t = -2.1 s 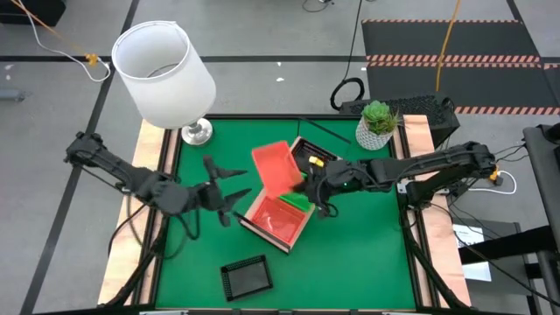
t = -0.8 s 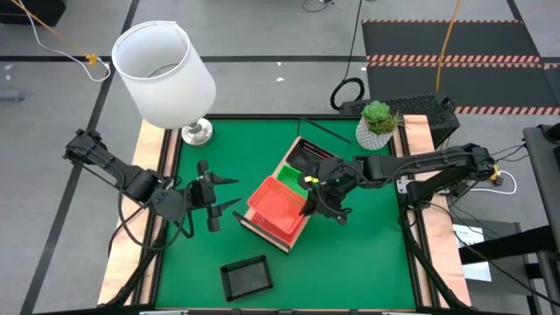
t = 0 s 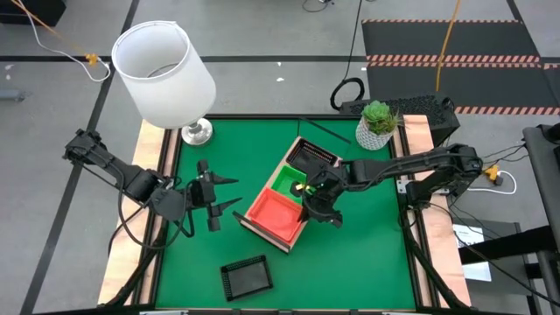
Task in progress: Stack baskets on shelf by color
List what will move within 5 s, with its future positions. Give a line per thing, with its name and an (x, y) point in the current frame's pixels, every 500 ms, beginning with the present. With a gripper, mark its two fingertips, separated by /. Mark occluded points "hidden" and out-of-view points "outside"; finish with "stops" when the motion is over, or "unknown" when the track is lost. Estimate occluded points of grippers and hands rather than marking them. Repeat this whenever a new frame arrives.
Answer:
black plastic basket: (246, 277) (246, 277) (246, 277) (246, 277) (246, 277) (246, 277) (246, 277) (246, 277) (245, 276) (248, 276) (258, 274)
robot's left gripper: (239, 181)/(242, 198) (239, 181)/(242, 198) (239, 181)/(242, 198) (243, 195)/(244, 211) (244, 229)/(243, 246) (245, 267)/(242, 283) (233, 301)/(228, 313) (228, 296)/(225, 303) (230, 291)/(226, 297) (231, 295)/(230, 296) (234, 296)/(233, 296)
robot's right gripper: (298, 221)/(297, 221) (300, 223)/(300, 223) (300, 225)/(296, 220) (305, 232)/(303, 227) (305, 229)/(305, 229) (302, 225)/(302, 225) (310, 231)/(310, 231) (315, 236)/(315, 235) (315, 236)/(315, 235) (311, 236)/(311, 236) (296, 268)/(294, 265)

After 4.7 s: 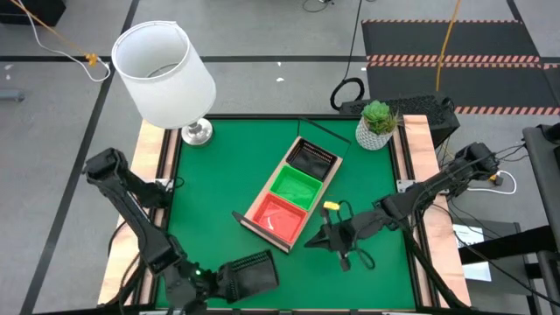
black plastic basket: (250, 277) (263, 273) (267, 273) (270, 273) (276, 277) (286, 252) (297, 206) (307, 167) (310, 160) stops
robot's left gripper: (230, 299)/(229, 299) (239, 292)/(238, 292) (238, 295)/(237, 295) (243, 289)/(243, 289) (252, 284)/(250, 285) (256, 264)/(251, 275) (231, 217)/(233, 230) (239, 211)/(239, 222) (245, 200)/(245, 207) (246, 199)/(247, 206) (247, 196)/(247, 203)
robot's right gripper: (306, 243)/(306, 243) (294, 275)/(290, 269) (294, 280)/(286, 272) (295, 280)/(288, 275) (298, 285)/(298, 285) (300, 290)/(300, 289) (313, 252)/(312, 252) (321, 185)/(321, 185) (325, 167)/(325, 167) (326, 168)/(326, 168) (327, 171)/(326, 170)

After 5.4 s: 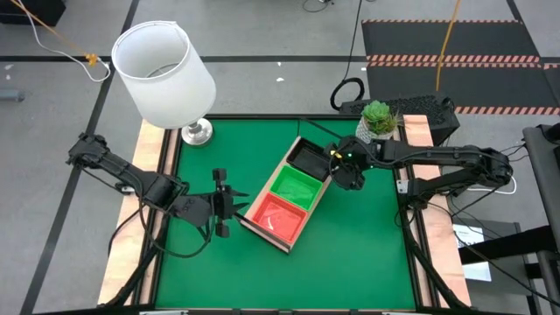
robot's left gripper: (249, 195)/(249, 202) (253, 186)/(254, 193) (251, 185)/(251, 191) (243, 184)/(243, 184) (239, 182)/(239, 183) (235, 186)/(235, 186) (225, 188)/(225, 189) (219, 189)/(219, 189) stops
robot's right gripper: (327, 173)/(323, 168) (332, 170)/(330, 163) (331, 191)/(331, 187) (330, 191)/(330, 191) (338, 190)/(338, 190) (346, 188)/(346, 188) (352, 195)/(352, 195) stops

